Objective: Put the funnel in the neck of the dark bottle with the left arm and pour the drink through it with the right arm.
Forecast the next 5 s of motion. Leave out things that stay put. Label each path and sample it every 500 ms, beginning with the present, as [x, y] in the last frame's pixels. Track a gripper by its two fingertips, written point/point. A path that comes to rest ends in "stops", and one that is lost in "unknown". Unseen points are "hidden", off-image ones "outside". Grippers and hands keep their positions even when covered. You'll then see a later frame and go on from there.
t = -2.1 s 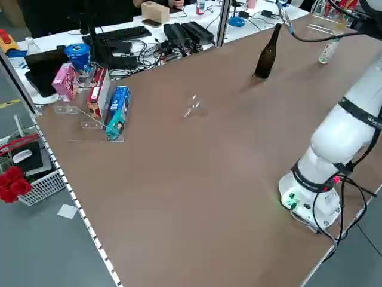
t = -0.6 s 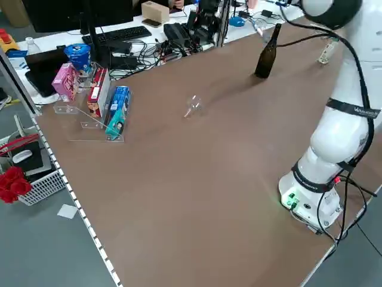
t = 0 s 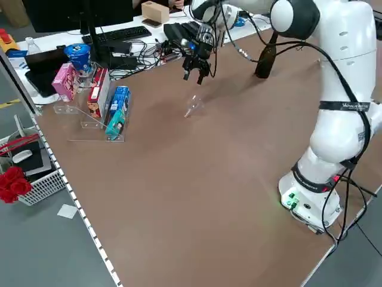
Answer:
clear plastic funnel: [194, 106] [194, 105] [194, 105] [196, 98] [203, 75] [224, 23] hidden hidden hidden hidden hidden
left gripper: [186, 80]/[199, 84] [187, 86]/[197, 89] [189, 92]/[194, 94] [192, 89]/[194, 90] [199, 66]/[202, 67] [220, 18]/[223, 19] outside outside outside outside outside
right gripper: [350, 26]/[361, 32] [350, 26]/[361, 32] [350, 26]/[361, 32] [350, 26]/[361, 32] [350, 27]/[361, 33] [349, 28]/[359, 34] [344, 32]/[356, 38] [340, 36]/[352, 42] [336, 39]/[348, 46] [331, 43]/[343, 49] [327, 46]/[339, 52]

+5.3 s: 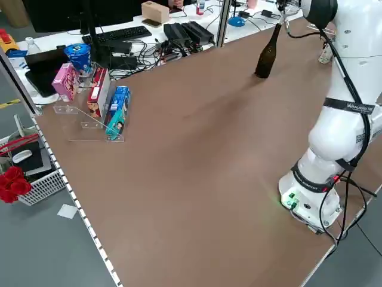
left gripper: [279, 11]/[282, 11] [278, 11]/[281, 12] [277, 11]/[280, 12] [275, 11]/[280, 12] [261, 11]/[267, 13] [246, 11]/[251, 16] [253, 16]/[258, 20] [260, 20]/[265, 25] [267, 25]/[272, 30] [273, 32]/[281, 37] [272, 33]/[282, 40]
right gripper: [324, 48]/[336, 54] [322, 49]/[334, 56] [321, 50]/[333, 56] [321, 51]/[332, 56] [322, 50]/[332, 54] [323, 47]/[333, 51] [325, 40]/[335, 45] [327, 34]/[336, 39] [328, 28]/[338, 32] [327, 22]/[337, 26] [325, 17]/[335, 22]

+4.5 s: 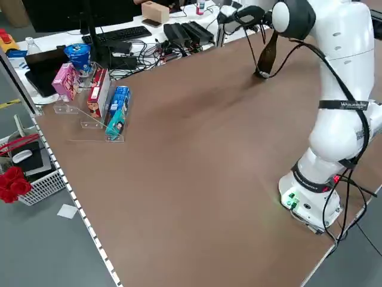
left gripper: [273, 32]/[281, 37] [272, 33]/[282, 40] [271, 35]/[282, 42] [270, 37]/[281, 44] [270, 38]/[280, 45] stops
right gripper: [327, 22]/[337, 26] [325, 17]/[335, 22] [323, 14]/[332, 20] [321, 13]/[329, 19] [318, 11]/[326, 18] [316, 10]/[323, 17] [315, 9]/[321, 16] [314, 8]/[320, 15] stops

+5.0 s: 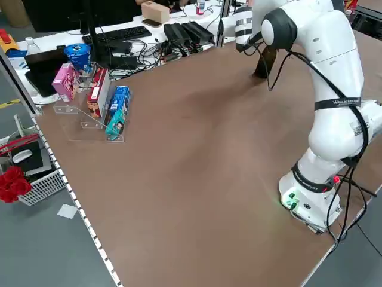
left gripper: [270, 41]/[278, 45] [270, 41]/[278, 45] [270, 41]/[278, 45] [270, 41]/[278, 45] [270, 41]/[278, 45] [270, 40]/[278, 45] [270, 40]/[279, 45] [269, 39]/[279, 45] [266, 36]/[277, 43] [263, 33]/[275, 41] outside

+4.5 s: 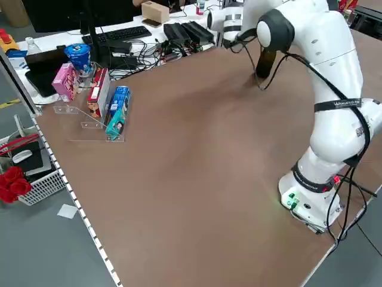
clear plastic drink bottle: hidden hidden hidden hidden [322, 16] [324, 22] [326, 31] [329, 41] [330, 46] stops
right gripper: [313, 7]/[318, 14] [314, 7]/[320, 14] [315, 8]/[321, 15] [316, 10]/[324, 17] [319, 13]/[327, 19] [322, 20]/[330, 26] [324, 30]/[333, 36] [326, 40]/[335, 45] [326, 45]/[336, 50] [325, 48]/[335, 53] [324, 49]/[335, 54]

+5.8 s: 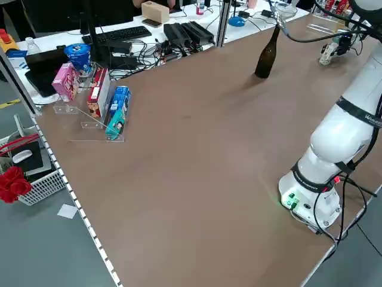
right gripper: [322, 51]/[335, 56] [324, 50]/[337, 55] [326, 48]/[339, 54] [331, 44]/[343, 50] [341, 36]/[352, 41] [346, 30]/[357, 36] [350, 27]/[360, 33] stops

